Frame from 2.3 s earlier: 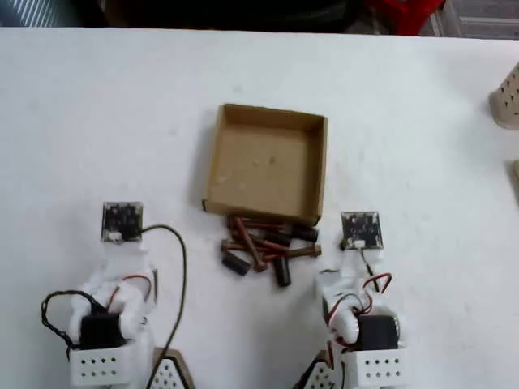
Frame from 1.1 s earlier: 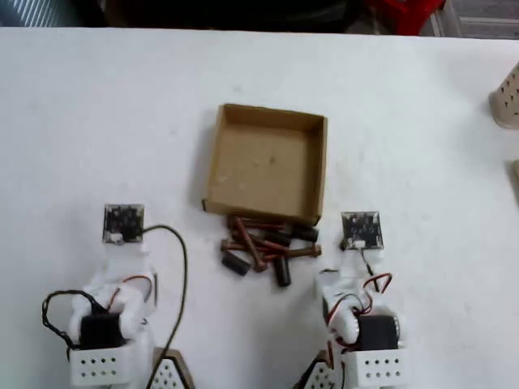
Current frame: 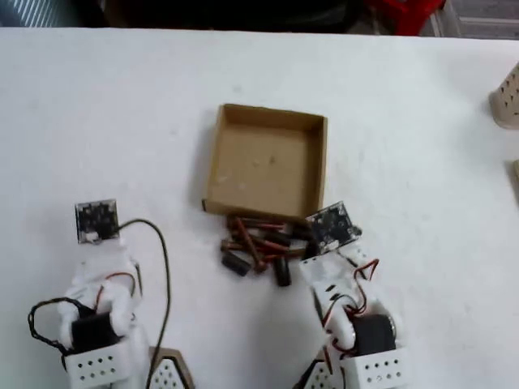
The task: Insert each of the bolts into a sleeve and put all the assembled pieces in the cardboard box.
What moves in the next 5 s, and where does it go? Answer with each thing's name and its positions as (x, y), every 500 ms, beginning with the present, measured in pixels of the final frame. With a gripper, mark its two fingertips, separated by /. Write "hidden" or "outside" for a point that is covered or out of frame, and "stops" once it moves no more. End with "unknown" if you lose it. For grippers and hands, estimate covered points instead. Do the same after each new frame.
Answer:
left gripper: (116, 264)/(124, 263) (112, 259)/(127, 255) (120, 251)/(140, 250) (127, 244)/(153, 246) (135, 240)/(163, 242) stops
right gripper: (311, 243)/(319, 240) (311, 247)/(329, 238) (296, 249)/(318, 239) (284, 251)/(309, 241) (281, 255)/(307, 243) (278, 262)/(303, 249) (270, 269)/(295, 255) (269, 270)/(295, 257) (271, 270)/(294, 259) (273, 267)/(289, 261) (281, 262)/(296, 258)

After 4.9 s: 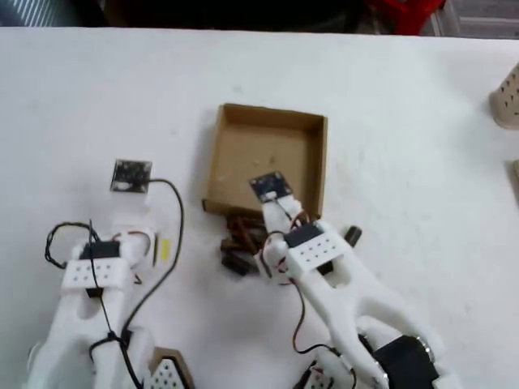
reddish bolt: (250, 244) (250, 244) (250, 244) (250, 244) (250, 244) (250, 244) hidden (260, 233) stops
reddish bolt: hidden (292, 254) (292, 254) (292, 254) (292, 254) (292, 254) hidden (294, 242) hidden hidden hidden
left gripper: (135, 240)/(165, 242) (135, 240)/(165, 242) (141, 222)/(171, 226) (230, 244)/(242, 271) (242, 233)/(246, 263) (250, 233)/(252, 262) (258, 238)/(257, 262) (258, 230)/(260, 244) (258, 228)/(260, 244) (258, 229)/(259, 249) (258, 229)/(259, 249)
right gripper: (277, 263)/(293, 259) (294, 259)/(309, 254) (377, 254)/(392, 255) (388, 256)/(403, 259) (383, 257)/(398, 259) stops

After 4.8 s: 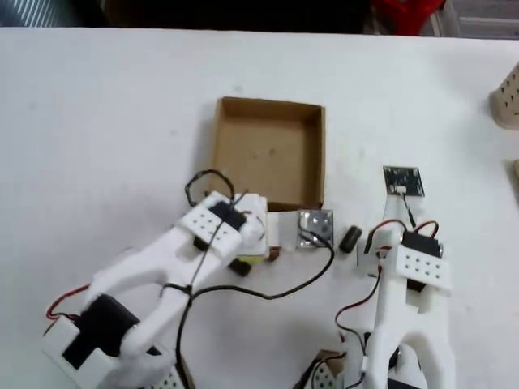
reddish bolt: (261, 234) hidden hidden hidden hidden hidden (144, 222) stops
left gripper: (258, 229)/(259, 252) (257, 228)/(259, 245) (257, 226)/(260, 239) (241, 223)/(246, 232) (203, 218)/(211, 224) (164, 212)/(175, 216) (141, 209)/(154, 211) stops
right gripper: (383, 257)/(398, 259) (383, 257)/(398, 259) (383, 257)/(398, 259) (383, 257)/(398, 259) (383, 257)/(398, 259) (383, 257)/(398, 259) (383, 257)/(398, 259) (383, 257)/(398, 259) (383, 257)/(398, 259) (383, 257)/(398, 259) (355, 256)/(371, 254)

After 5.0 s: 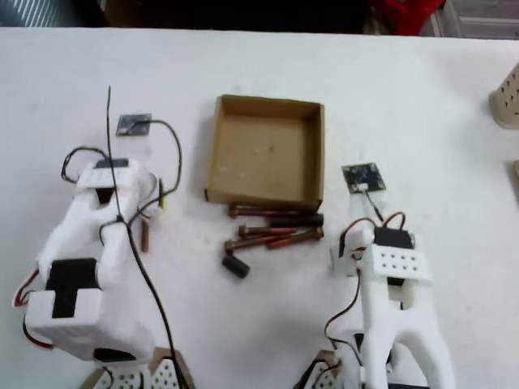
black sleeve: hidden hidden hidden hidden hidden (422, 250) hidden hidden (423, 250) (440, 164) (438, 145)
right gripper: (355, 256)/(371, 254) (322, 226)/(338, 223) (330, 228)/(346, 225) (347, 230)/(363, 230) (379, 235)/(394, 237) (410, 240)/(425, 245) (419, 242)/(434, 248) (423, 243)/(438, 250) (418, 240)/(432, 246) (432, 160)/(448, 165) (431, 138)/(449, 142)

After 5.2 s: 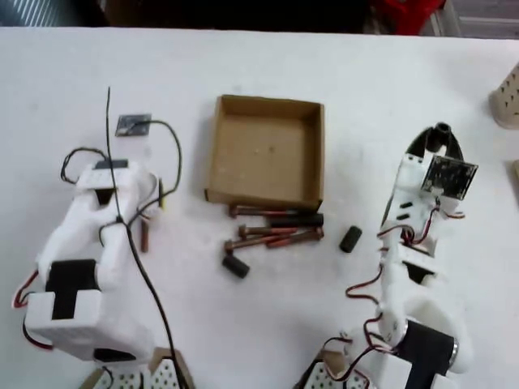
black sleeve: (438, 137) (414, 139) (370, 157) (328, 175) (291, 191) (256, 207) (234, 218) (233, 222) (234, 222) (233, 220) (232, 214)
reddish bolt: (145, 223) (145, 223) (145, 223) (145, 223) (145, 223) (145, 223) (145, 222) (145, 220) hidden (187, 162) (197, 161)
left gripper: (141, 207)/(154, 208) (141, 207)/(154, 208) (141, 207)/(154, 208) (141, 207)/(154, 208) (141, 207)/(154, 208) (141, 207)/(154, 208) (141, 206)/(154, 208) (152, 200)/(165, 202) (171, 175)/(184, 178) (183, 151)/(196, 152) (192, 151)/(207, 153)
right gripper: (431, 129)/(449, 133) (407, 132)/(426, 135) (362, 151)/(381, 151) (319, 170)/(338, 168) (282, 188)/(300, 183) (247, 203)/(264, 196) (226, 215)/(242, 207) (226, 220)/(241, 212) (226, 220)/(242, 212) (226, 218)/(241, 210) (224, 213)/(239, 206)

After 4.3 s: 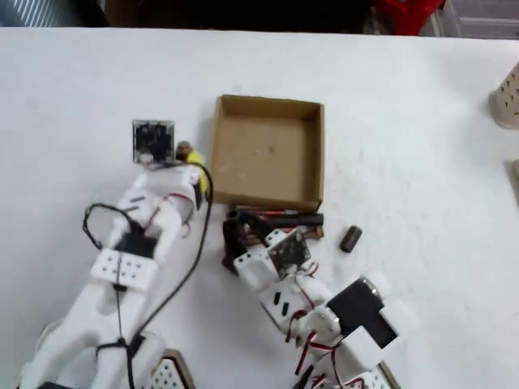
black sleeve: (234, 222) (233, 217) (232, 211) (231, 206) stops
reddish bolt: (183, 162) (193, 162) (203, 161) (213, 160) (216, 165) (217, 164) (218, 166) (219, 169) (219, 173) (218, 185) (225, 196)
left gripper: (179, 152)/(192, 152) (188, 151)/(203, 153) (198, 150)/(213, 153) (207, 150)/(224, 153) (210, 154)/(226, 157) (211, 153)/(227, 155) (213, 154)/(228, 157) (214, 157)/(229, 160) (214, 162)/(229, 165) (213, 176)/(228, 179) (221, 188)/(238, 194)
right gripper: (226, 220)/(242, 212) (225, 215)/(240, 207) (224, 210)/(238, 203) (222, 205)/(237, 198) stops

